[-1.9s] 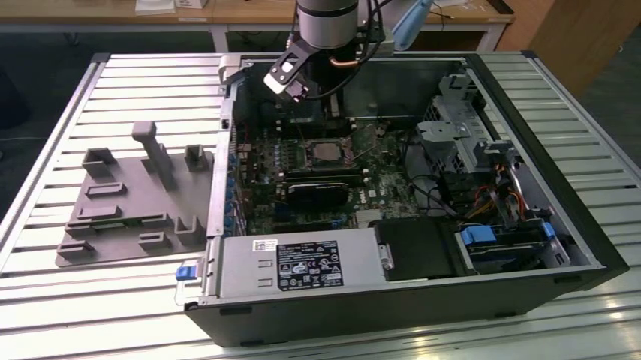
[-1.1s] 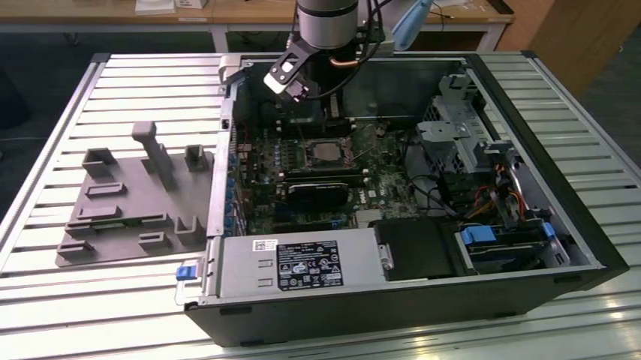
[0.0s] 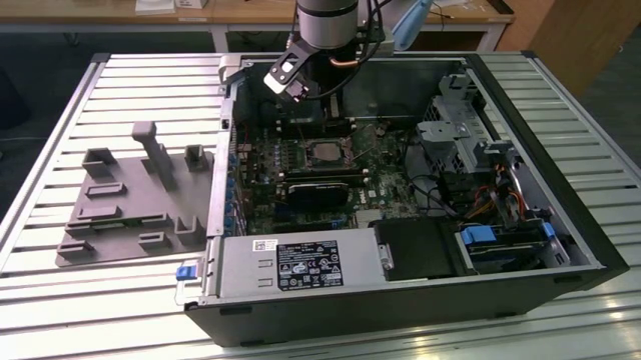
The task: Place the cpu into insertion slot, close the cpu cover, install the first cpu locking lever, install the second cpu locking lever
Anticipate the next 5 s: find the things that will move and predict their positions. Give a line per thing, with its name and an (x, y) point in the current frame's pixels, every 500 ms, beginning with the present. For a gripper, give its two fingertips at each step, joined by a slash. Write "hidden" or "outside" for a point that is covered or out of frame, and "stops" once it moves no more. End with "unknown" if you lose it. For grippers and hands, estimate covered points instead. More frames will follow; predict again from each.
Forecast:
gripper: (332, 136)/(332, 136) (332, 136)/(332, 135) (332, 133)/(332, 133) (332, 133)/(332, 133) (335, 133)/(335, 133) (340, 133)/(340, 132) (344, 133)/(344, 132) (348, 133)/(348, 132) (352, 133)/(352, 133) (356, 133)/(356, 133) (364, 133)/(364, 132)

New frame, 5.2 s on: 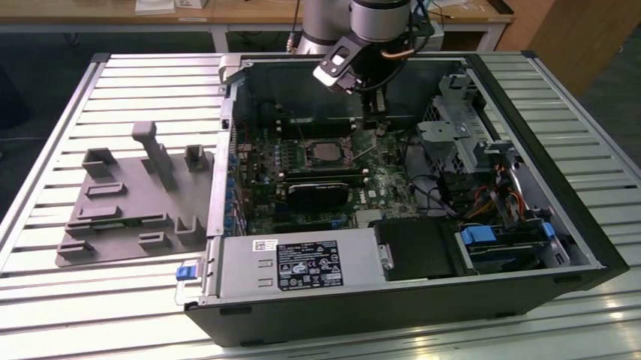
gripper: (368, 132)/(368, 132) (376, 132)/(375, 132) (380, 132)/(380, 132) (384, 133)/(384, 133) (386, 135)/(386, 134) (386, 135)/(386, 134) (383, 135)/(383, 135) stops

